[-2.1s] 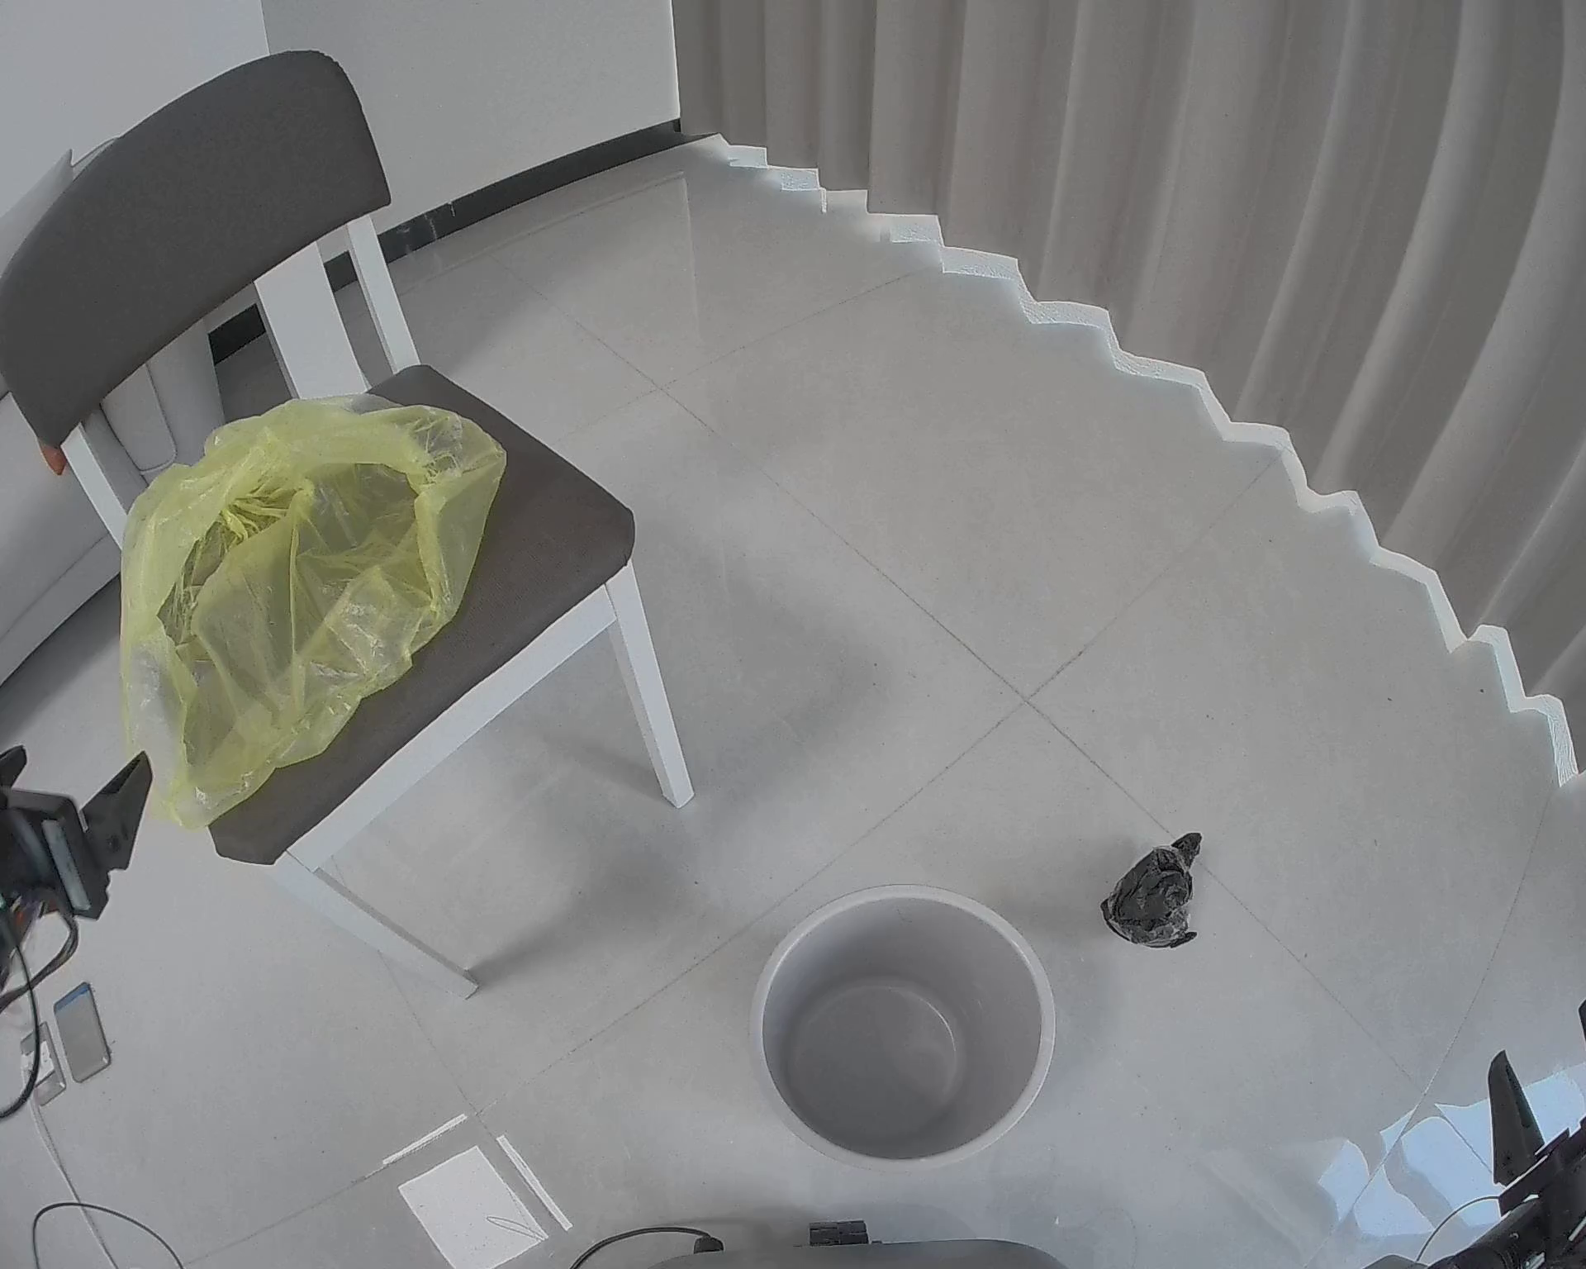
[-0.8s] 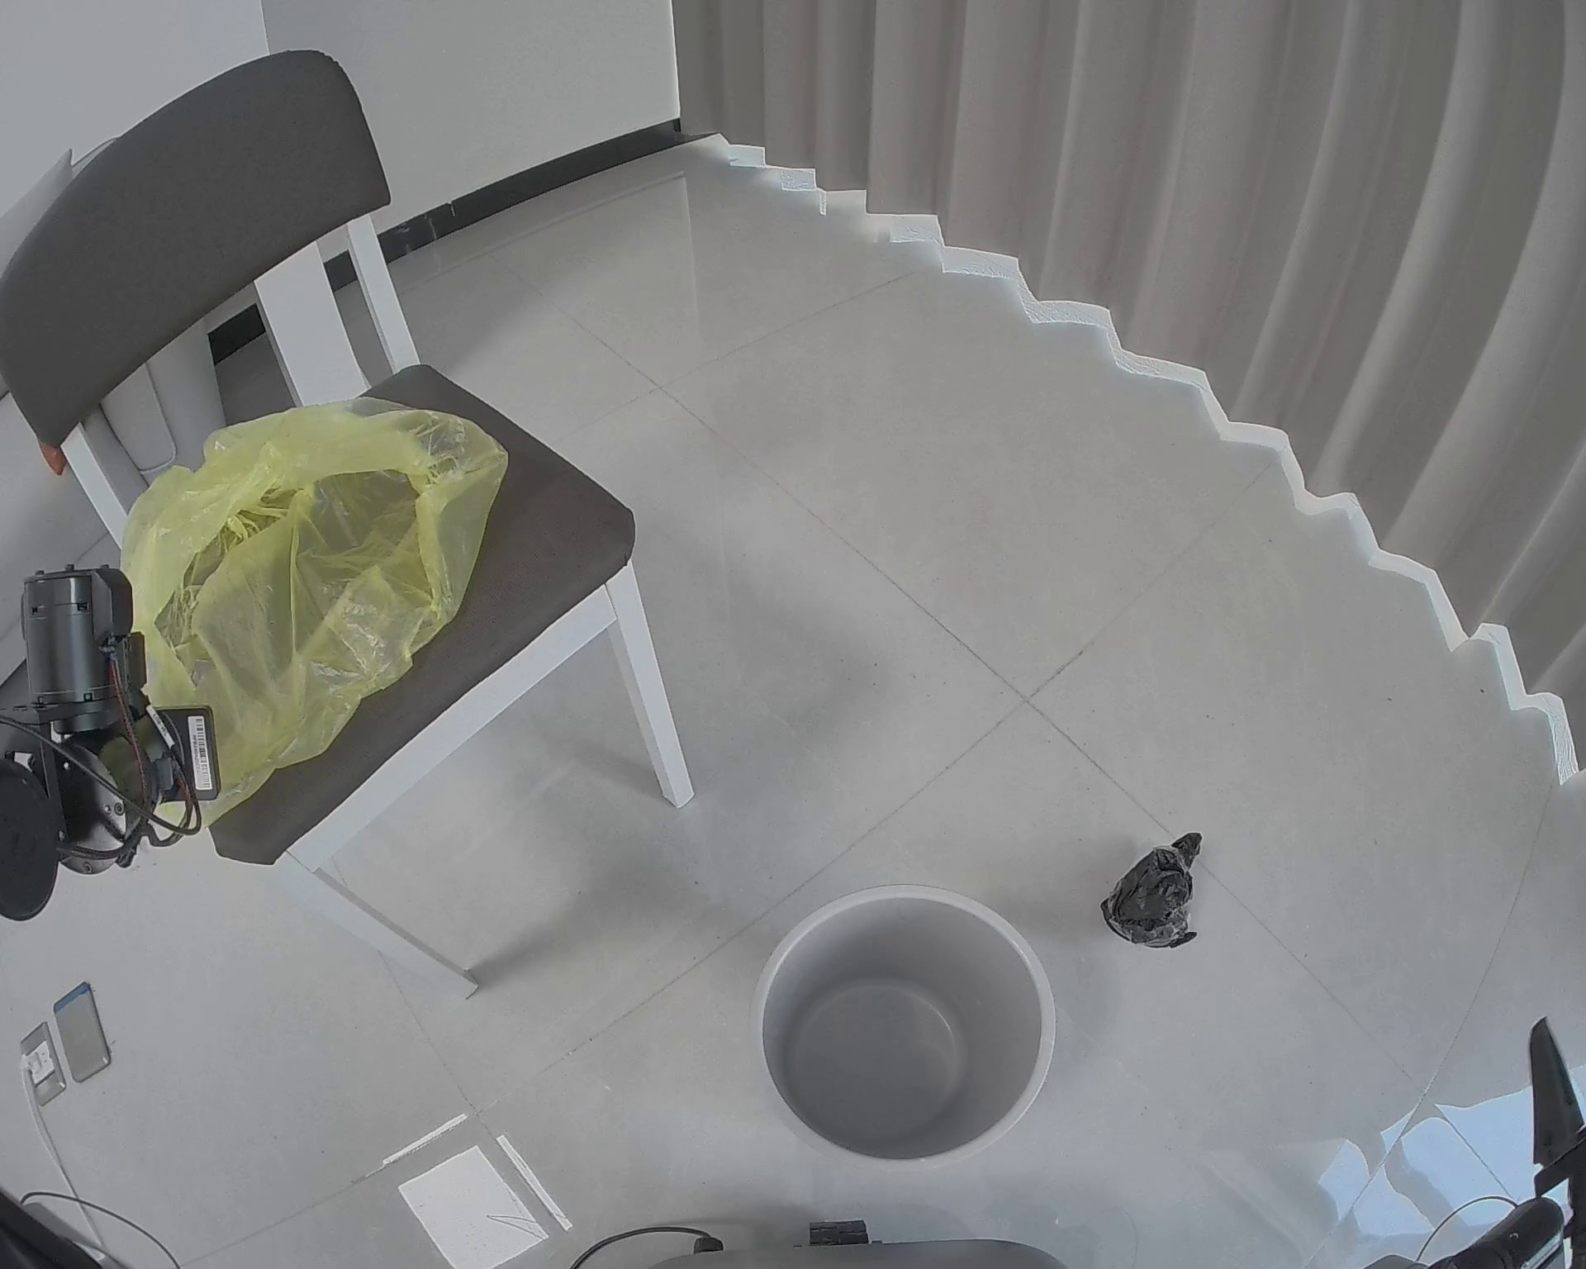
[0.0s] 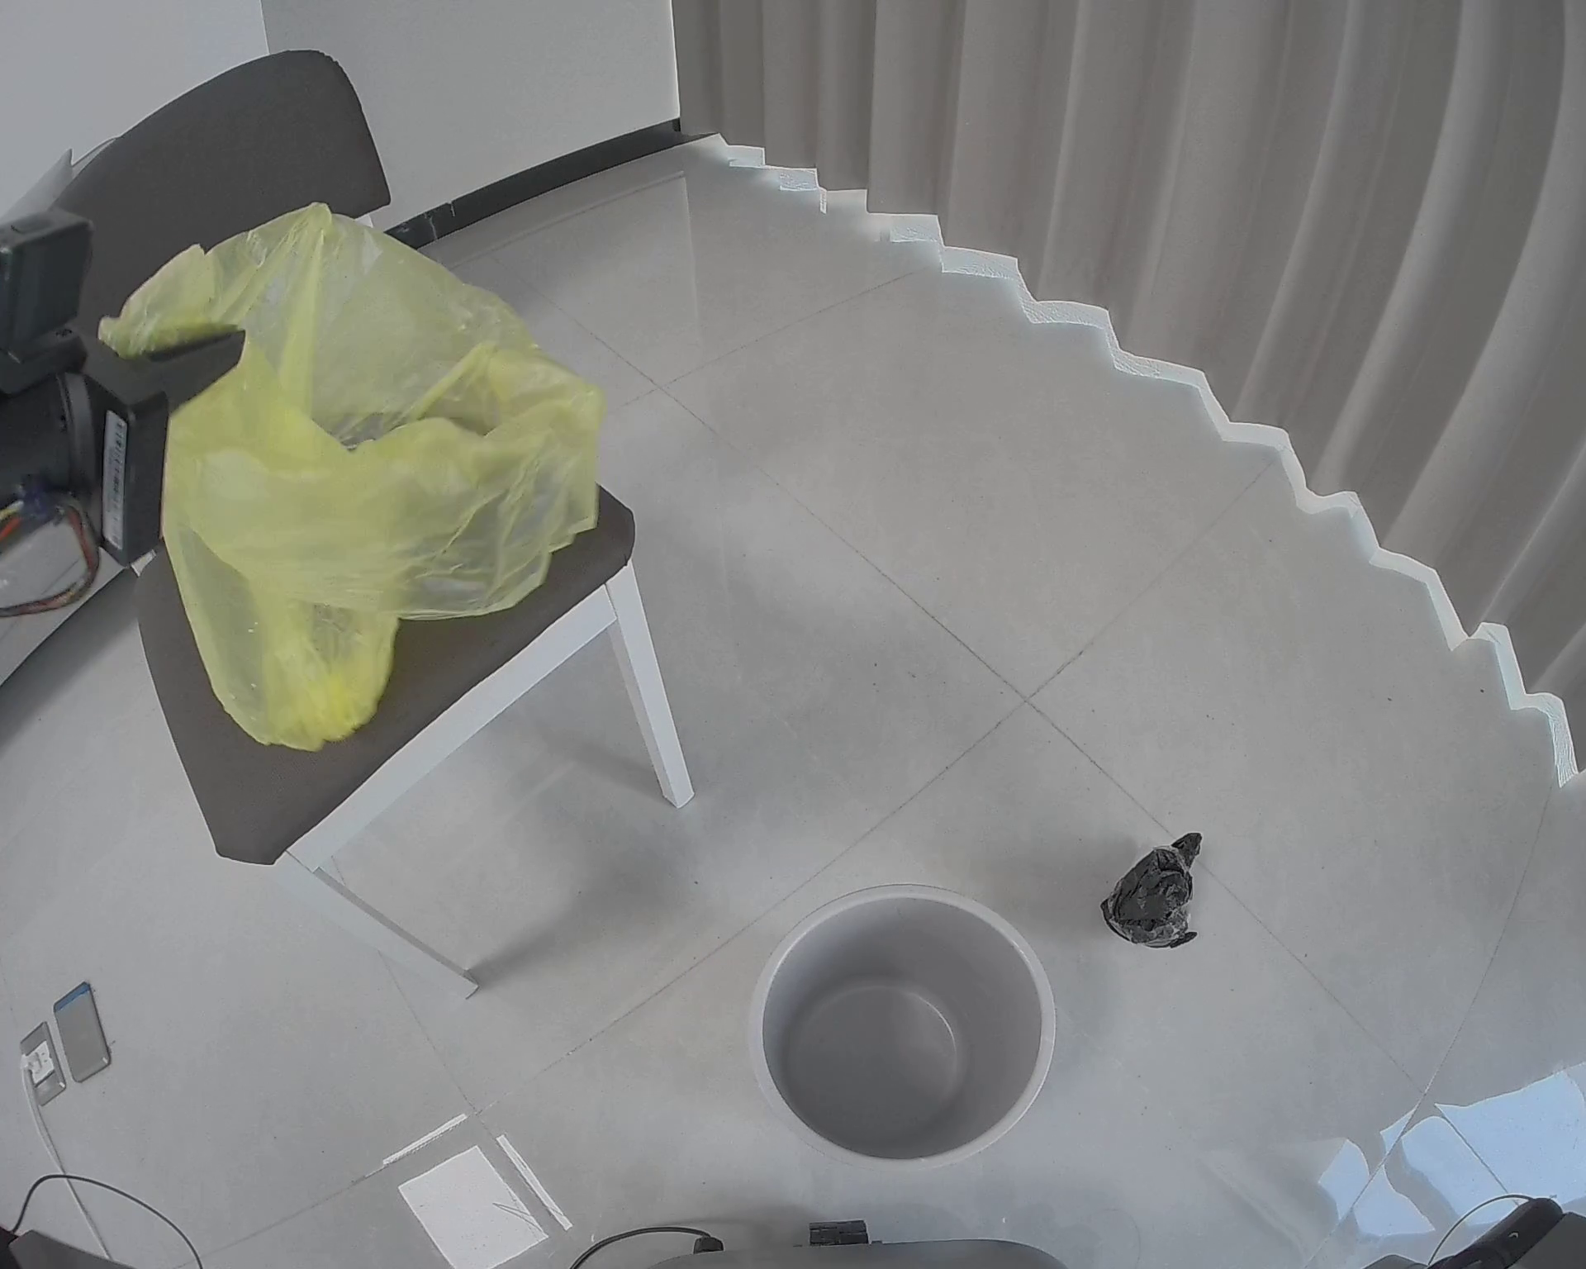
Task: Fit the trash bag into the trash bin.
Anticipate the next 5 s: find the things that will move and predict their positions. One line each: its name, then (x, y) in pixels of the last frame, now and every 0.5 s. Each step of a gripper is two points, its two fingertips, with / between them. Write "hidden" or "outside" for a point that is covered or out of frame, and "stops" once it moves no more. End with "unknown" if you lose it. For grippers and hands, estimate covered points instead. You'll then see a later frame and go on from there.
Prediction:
yellow trash bag: (364, 458) (508, 486) (570, 483) (628, 505) (685, 528) (726, 537) (699, 499) (710, 550) (774, 725) (870, 886) (926, 978)
robot's left gripper: (234, 343)/(241, 347) (282, 275)/(287, 289) (387, 266)/(391, 285) (462, 328)/(465, 352) (534, 274)/(537, 300) (563, 279)/(567, 305) (567, 174)/(576, 195) (458, 305)/(470, 310) (504, 631)/(514, 635) (660, 809)/(670, 812) (768, 980)/(776, 984)
robot's right gripper: outside (1477, 560)/(1540, 533) (1316, 511)/(1390, 502) (1173, 506)/(1258, 501) (1093, 644)/(1188, 602) (1120, 674)/(1144, 659) (1125, 679)/(1130, 676) (1149, 642)/(1155, 640) (1169, 692)/(1174, 691) (1181, 844)/(1187, 841) (1173, 942)/(1178, 939)

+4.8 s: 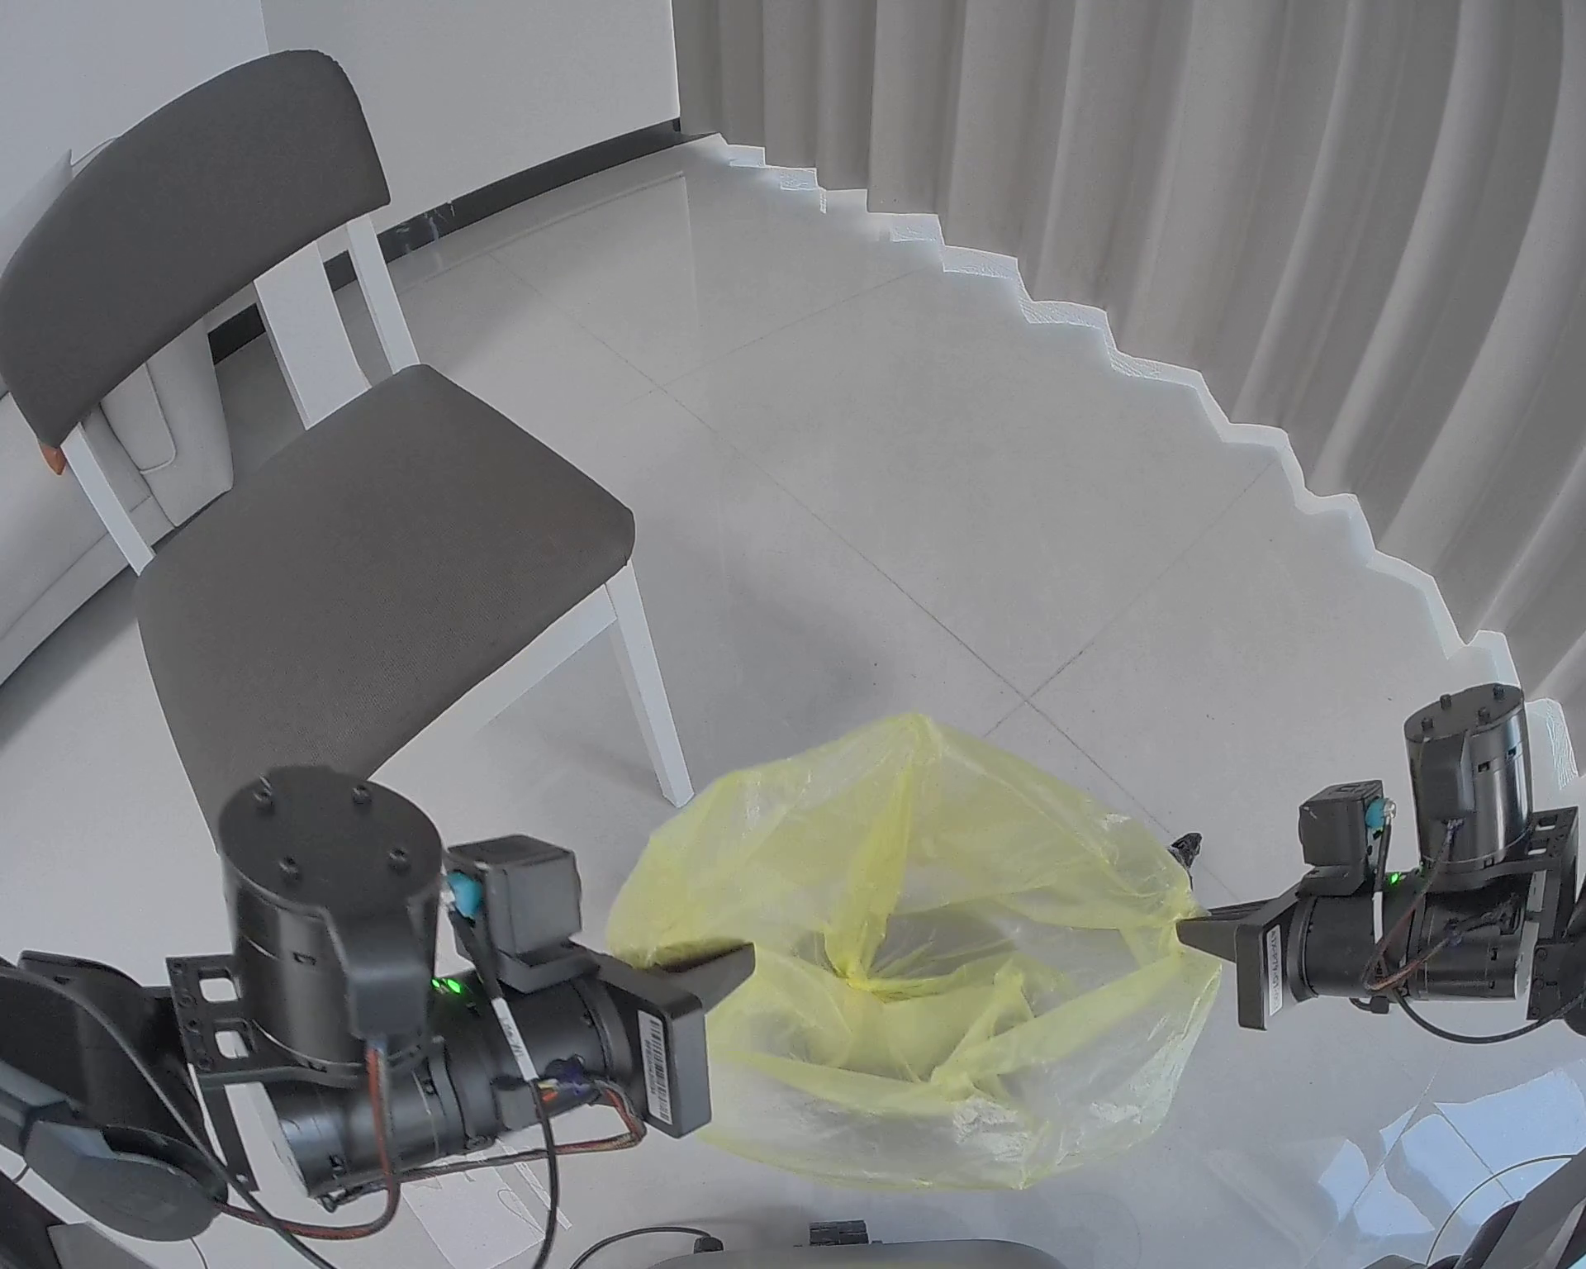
yellow trash bag: (919, 959) (937, 1006) (914, 1009) (898, 1027) (893, 1035) (892, 1036) (878, 1034) (869, 1032) stops
robot's left gripper: (740, 956)/(750, 960) (804, 998)/(812, 1001) (801, 1033)/(808, 1035) (774, 1057)/(781, 1060) (774, 1055)/(780, 1057) (775, 1063)/(782, 1066) (738, 1062)/(817, 1089) (684, 1069)/(806, 1111) (663, 1045)/(789, 1086) stops
robot's right gripper: (1183, 923)/(1188, 920) (1146, 964)/(1151, 962) (1090, 969)/(1095, 967) (1071, 1008)/(1076, 1006) (1053, 1017)/(1085, 1002) (1023, 964)/(1112, 913) (927, 993)/(1012, 909) (901, 967)/(981, 879) (905, 928)/(981, 843) (933, 893)/(942, 882) (933, 859)/(937, 855)

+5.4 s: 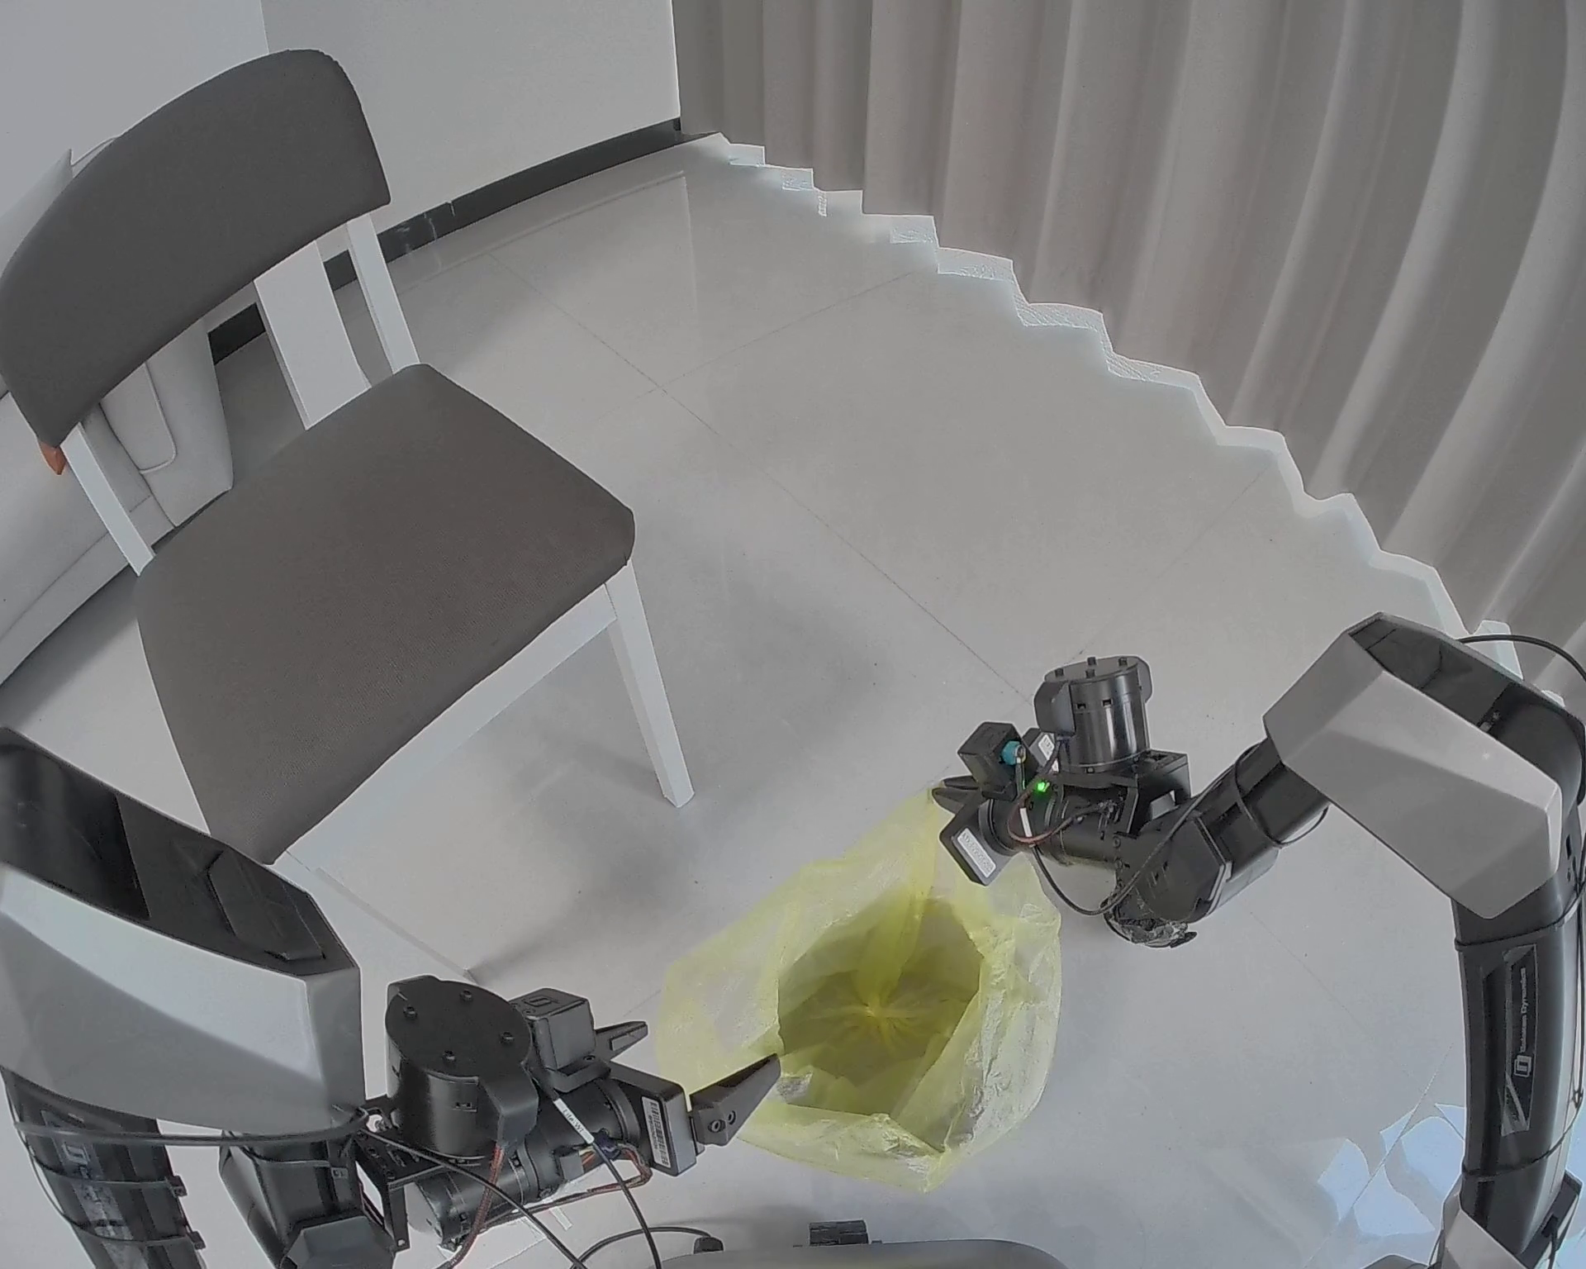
yellow trash bag: (877, 1009) (877, 1011) (879, 1012) (875, 991) (860, 979) (875, 999) (879, 996) (882, 994) (882, 994) (886, 990) (899, 995)
robot's left gripper: (647, 1034)/(774, 1071) (642, 1030)/(768, 1066) (636, 988)/(762, 1018) (615, 991)/(740, 1022) (607, 999)/(733, 1030) (627, 972)/(752, 1000) (660, 955)/(781, 984) (638, 955)/(757, 985) (613, 954)/(734, 986) stops
robot's right gripper: (938, 793)/(942, 788) (927, 813)/(930, 809) (915, 843)/(919, 838) (905, 738)/(909, 734) (909, 752)/(912, 748) (916, 835)/(920, 830) (911, 871)/(987, 786) (957, 886)/(1058, 826) (947, 930)/(1050, 868) (1005, 936)/(1014, 930) (1069, 961)/(1074, 957)

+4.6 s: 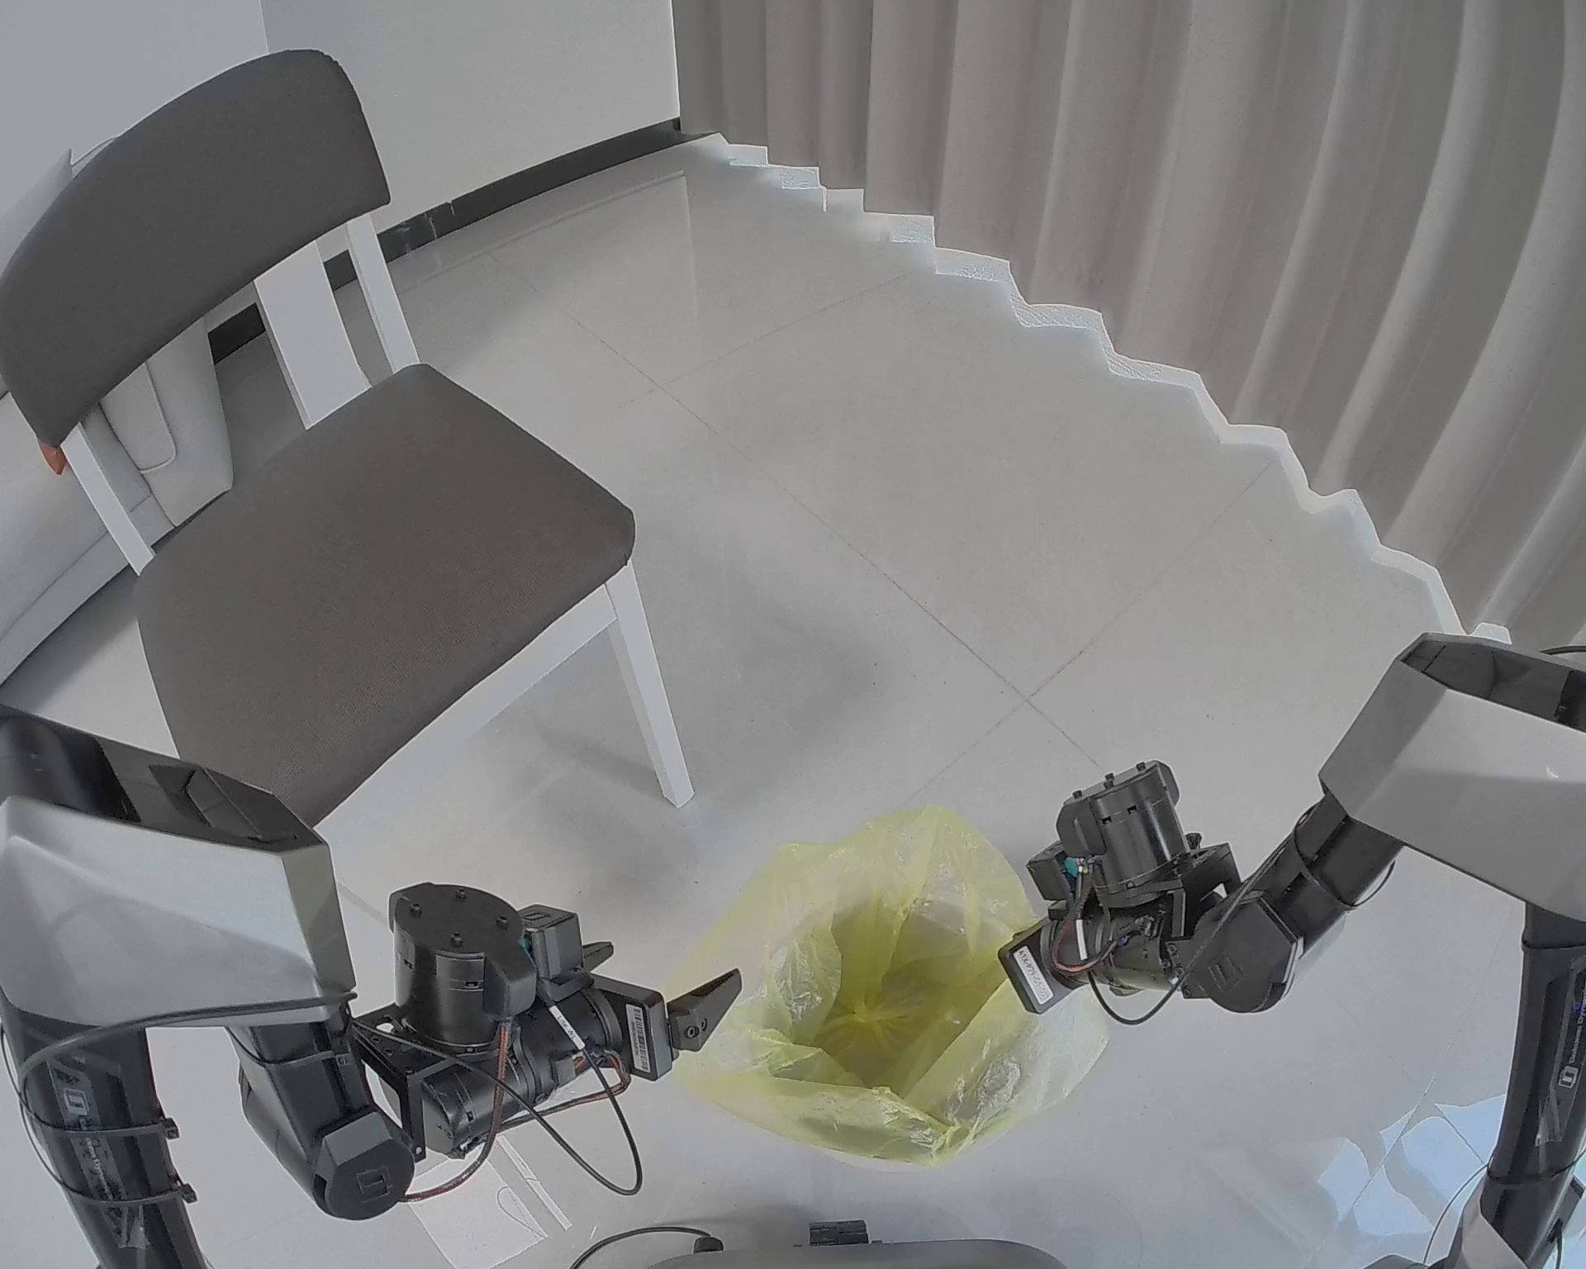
yellow trash bag: (887, 989) (902, 996) (900, 1006) (897, 1024) stops
robot's left gripper: (614, 953)/(735, 985) (615, 963)/(737, 995) (619, 973)/(740, 1006) (632, 968)/(752, 1001) (639, 972)/(758, 1005) (664, 983)/(782, 1014) (707, 981)/(770, 997) (715, 1025)/(722, 1027) (674, 1057)/(681, 1059) (706, 1072)/(712, 1074) (722, 1070)/(728, 1072)
robot's right gripper: (1020, 935)/(1026, 932) (1076, 961)/(1081, 957) (1093, 987)/(1099, 983) (1071, 1041)/(1075, 1038) (1045, 1080)/(1137, 1003) (1086, 1059)/(1187, 977) (1160, 950)/(1262, 884) (1199, 894)/(1298, 837) (1198, 891)/(1296, 835) (1183, 916)/(1281, 860) (1097, 968)/(1195, 903)

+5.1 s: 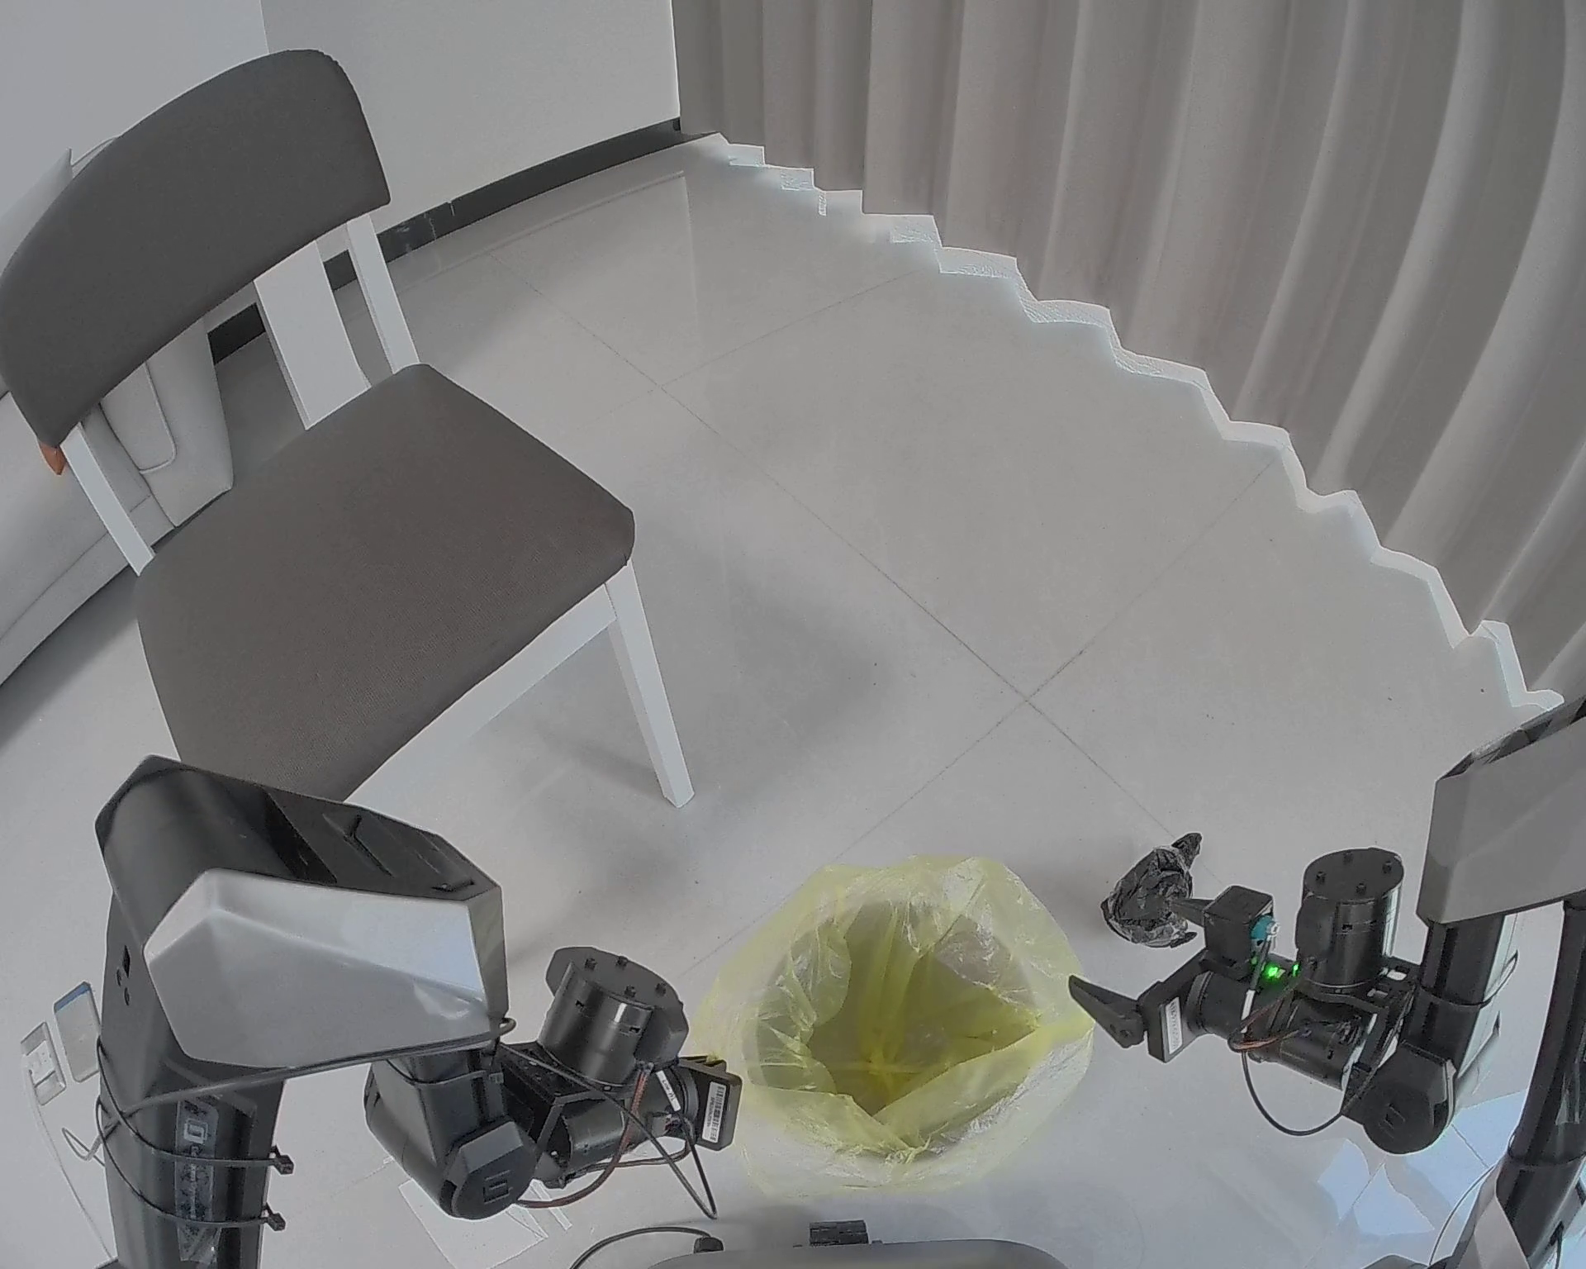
robot's left gripper: (716, 1070)/(723, 1072) (633, 1072)/(748, 1115) (593, 1060)/(711, 1102) (652, 1041)/(773, 1090) (750, 1032)/(864, 1095) (829, 1051)/(936, 1118) (830, 1114)/(929, 1180) (817, 1042)/(931, 1099) (744, 977)/(852, 1013) (730, 983)/(835, 1015) (713, 974)/(816, 1004)
robot's right gripper: (1077, 979)/(1174, 910) (973, 1025)/(1068, 942) (936, 1068)/(1022, 980) (958, 1118)/(1038, 1029) (964, 1134)/(1043, 1046) (969, 1139)/(1048, 1052) (967, 1139)/(1046, 1052) (967, 1121)/(1050, 1033) (975, 1092)/(1062, 1002) (1018, 988)/(1114, 907) (1013, 874)/(1112, 813)

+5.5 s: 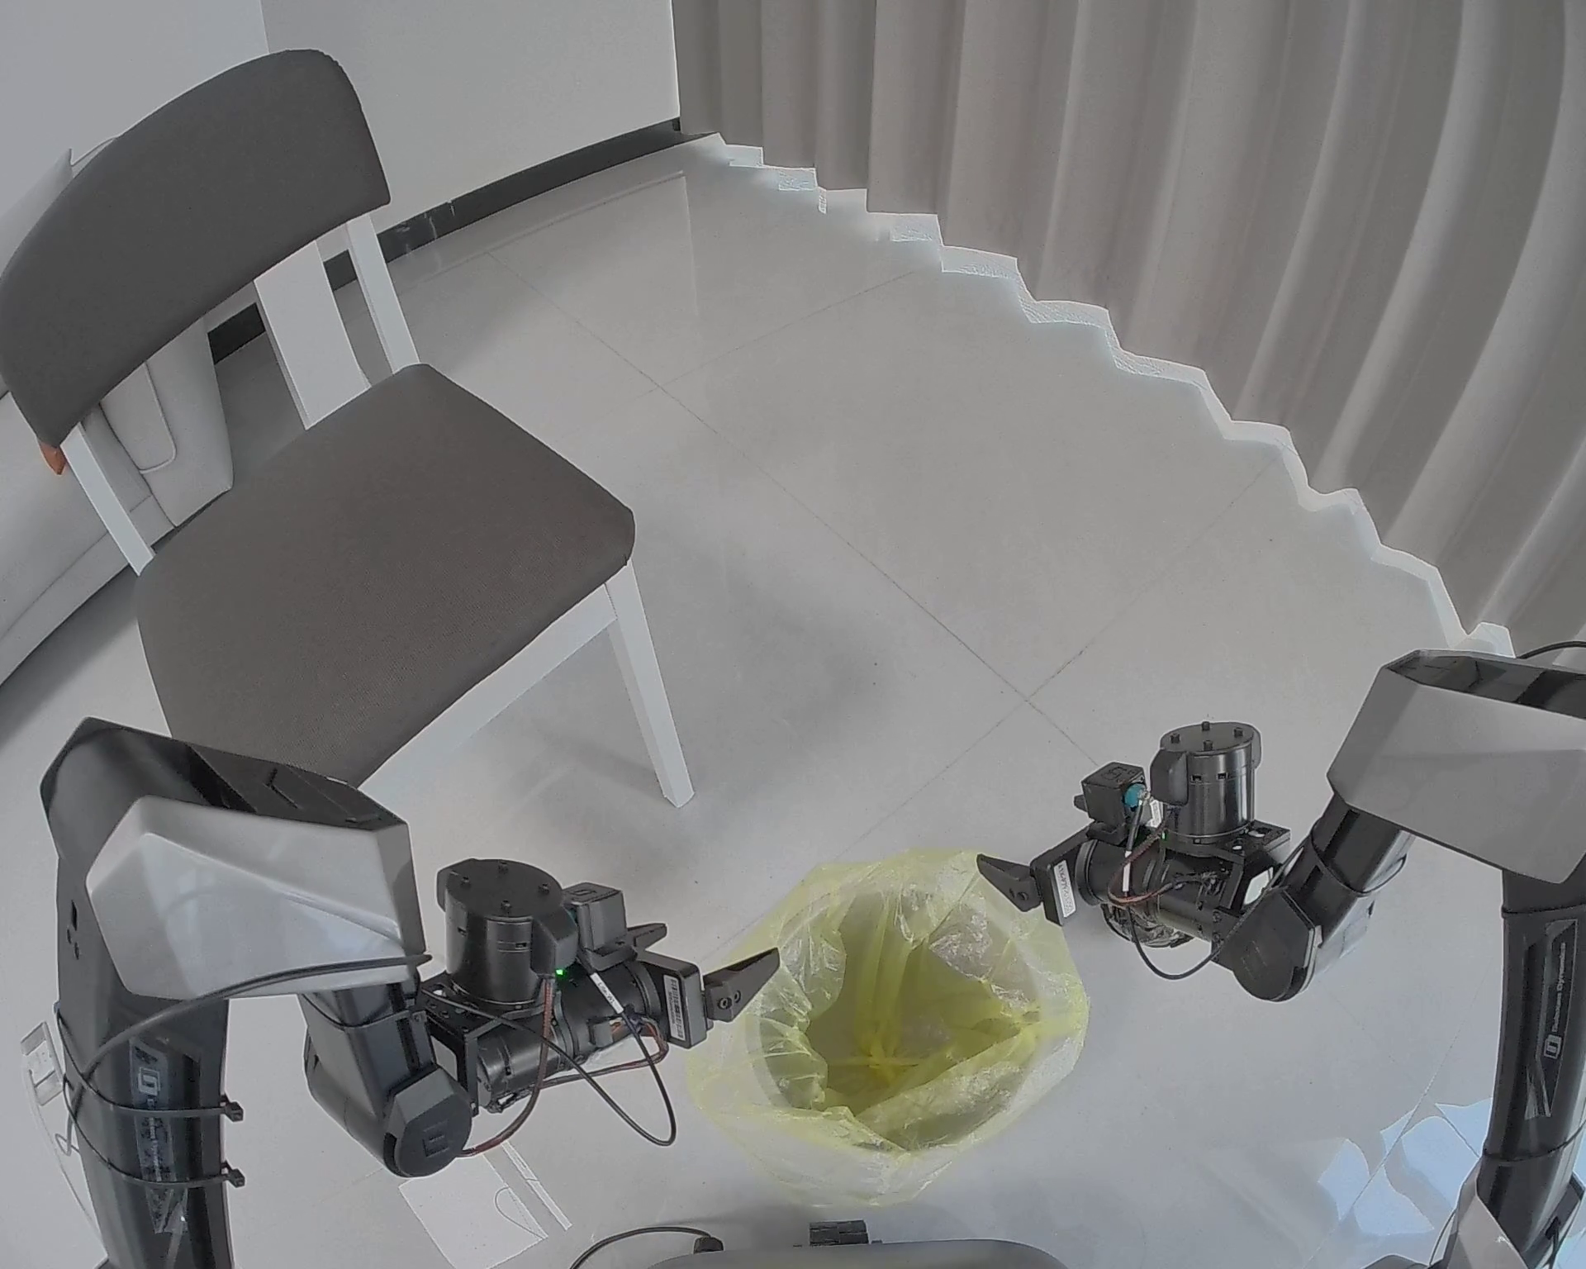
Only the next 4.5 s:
crumpled black plastic bag: (1152, 897) (1152, 897) (1152, 897) (1152, 897) (1152, 897) (1152, 896) (1148, 892) (1145, 888) (1146, 837) (1152, 766)
robot's left gripper: (668, 935)/(775, 964) (622, 912)/(731, 939) (622, 914)/(730, 941) (631, 898)/(739, 927) (635, 890)/(744, 920) (637, 892)/(746, 922) (640, 897)/(748, 927) (638, 900)/(746, 930) (627, 900)/(738, 931) (588, 893)/(705, 924)
robot's right gripper: (983, 856)/(1076, 803) (986, 868)/(1072, 821) (978, 895)/(1060, 846) (1048, 858)/(1131, 812) (1135, 849)/(1215, 810) (1127, 880)/(1202, 844) (1123, 879)/(1187, 848) (1163, 874)/(1168, 872) (1203, 806)/(1208, 803) (1133, 746)/(1139, 741)

